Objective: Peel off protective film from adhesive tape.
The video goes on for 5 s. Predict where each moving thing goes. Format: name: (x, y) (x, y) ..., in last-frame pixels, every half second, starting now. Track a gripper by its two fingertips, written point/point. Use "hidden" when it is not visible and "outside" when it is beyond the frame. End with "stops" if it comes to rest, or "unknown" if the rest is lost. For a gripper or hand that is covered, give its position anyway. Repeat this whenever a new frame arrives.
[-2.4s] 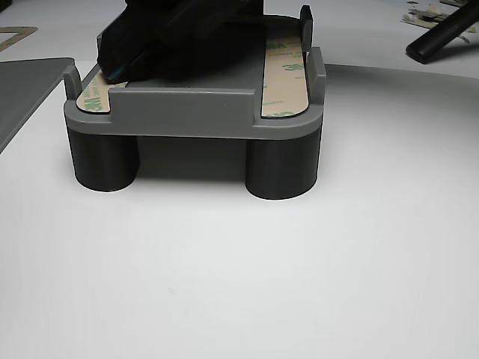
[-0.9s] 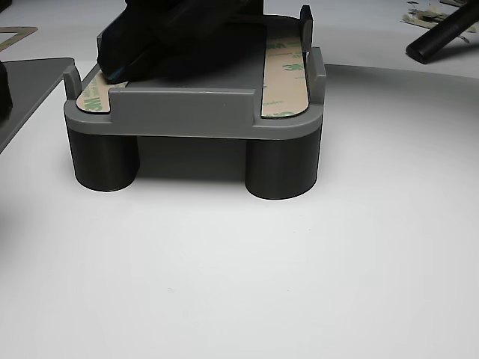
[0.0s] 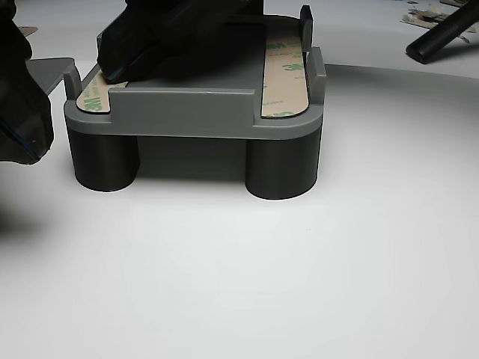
left gripper: (35, 162)/(47, 151) (54, 148)/(66, 138) (67, 137)/(79, 128) (72, 133)/(84, 123) (78, 128)/(90, 118) (77, 131)/(89, 121) stops

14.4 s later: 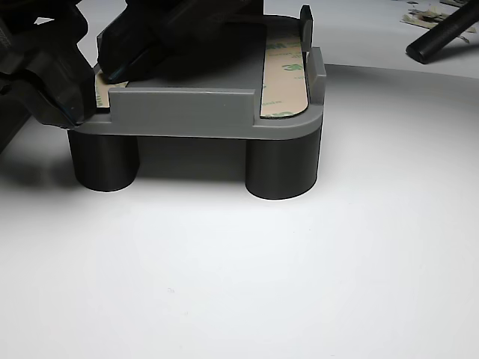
left gripper: (78, 125)/(91, 116) (78, 124)/(91, 115) (78, 123)/(91, 114) (78, 121)/(91, 113) (78, 120)/(91, 112) (78, 120)/(91, 111) (78, 119)/(91, 111) (77, 117)/(91, 109) (77, 113)/(90, 105) (77, 110)/(90, 102) (79, 108)/(92, 99)

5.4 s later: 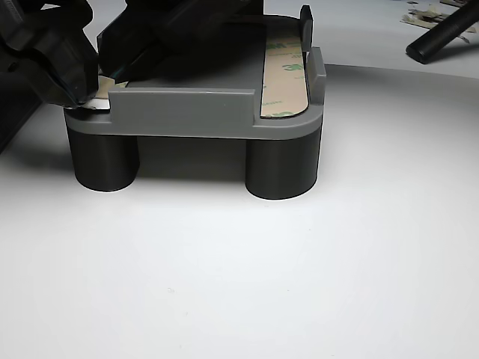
left gripper: (80, 105)/(94, 96) (81, 106)/(95, 98) (83, 107)/(96, 99) (84, 108)/(97, 100) (80, 109)/(94, 100) (76, 109)/(90, 101) (73, 109)/(87, 101) (64, 99)/(79, 91) (55, 90)/(71, 82) outside outside

